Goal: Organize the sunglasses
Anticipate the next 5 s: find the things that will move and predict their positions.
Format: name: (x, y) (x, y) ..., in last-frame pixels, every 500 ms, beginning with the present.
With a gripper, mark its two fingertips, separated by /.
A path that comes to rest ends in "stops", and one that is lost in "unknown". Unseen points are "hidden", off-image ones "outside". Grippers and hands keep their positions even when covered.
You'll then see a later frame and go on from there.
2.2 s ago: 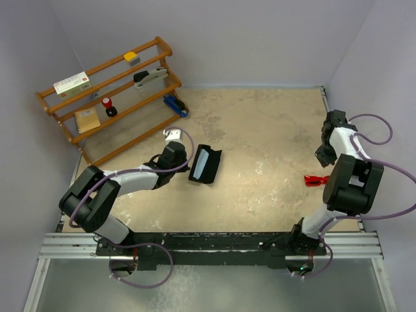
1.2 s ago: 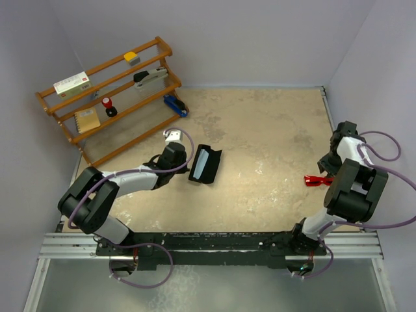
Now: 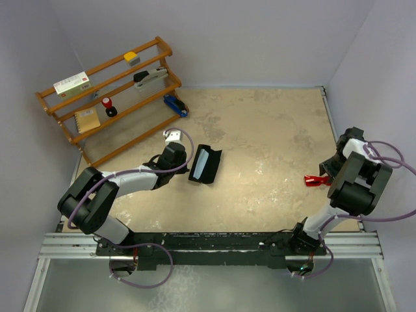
red sunglasses: (320, 181) (319, 180) (314, 175) (283, 163) (256, 159) (243, 162) (237, 162) (227, 163) (217, 166) (215, 166) (212, 165)
robot's left gripper: (185, 164)/(186, 164) (185, 164)/(186, 164) (186, 165)/(187, 165) (185, 167)/(186, 166) (185, 167)/(187, 167) (192, 166)/(194, 166) (197, 169)/(198, 169) (187, 164)/(189, 164) (181, 162)/(182, 161) stops
robot's right gripper: (322, 176)/(328, 183) (324, 180)/(324, 180) (319, 172)/(319, 172) (287, 154)/(287, 154) (255, 152)/(255, 152) (244, 156)/(245, 156) (240, 157)/(241, 157) (228, 154)/(228, 154) (217, 159)/(217, 159) (213, 158)/(213, 158) (212, 159)/(212, 159)

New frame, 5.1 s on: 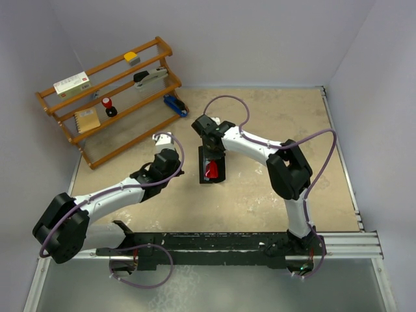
robot's left gripper: (179, 163)/(180, 163) (178, 165)/(180, 165) (178, 165)/(180, 165) (178, 165)/(180, 165) (179, 165)/(180, 165) (179, 164)/(180, 164) (179, 165)/(180, 165) (178, 166)/(180, 166) (181, 165)/(182, 165) (188, 170)/(189, 170) (192, 171)/(193, 171)

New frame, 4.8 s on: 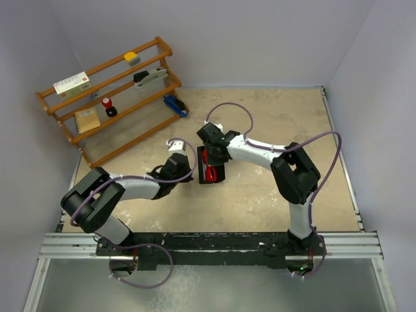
black glasses case: (211, 165) (211, 165) (209, 165) (208, 166) (208, 166) (208, 166) (208, 166) (207, 166) (203, 166) (198, 167) (195, 168)
robot's left gripper: (191, 172)/(192, 172) (193, 170)/(194, 170) (194, 169)/(195, 169) (194, 170)/(195, 170) (194, 170)/(195, 170) (193, 169)/(193, 169) (191, 170)/(192, 170) (191, 171)/(192, 171) (192, 170)/(192, 170) (191, 170)/(192, 170) (189, 163)/(189, 163)
robot's right gripper: (213, 164)/(213, 164) (210, 164)/(210, 164) (206, 164)/(206, 164) (204, 166)/(204, 166) (206, 163)/(208, 163) (225, 149)/(225, 149) (228, 159)/(228, 159) (221, 163)/(221, 163) (212, 162)/(212, 162) (205, 165)/(205, 165) (203, 167)/(203, 167)

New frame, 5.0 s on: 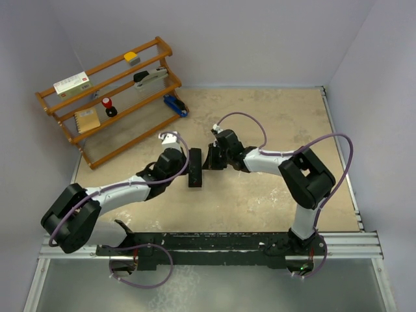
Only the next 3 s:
robot's left gripper: (189, 162)/(190, 162) (191, 166)/(191, 166) (190, 167)/(191, 167) (186, 168)/(188, 168) (179, 163)/(186, 163) (169, 161)/(189, 160) (167, 159)/(190, 157)
robot's right gripper: (203, 168)/(203, 168) (203, 168)/(203, 168) (204, 168)/(204, 168) (212, 161)/(216, 160) (215, 161)/(229, 159) (219, 161)/(239, 157) (222, 160)/(243, 157)

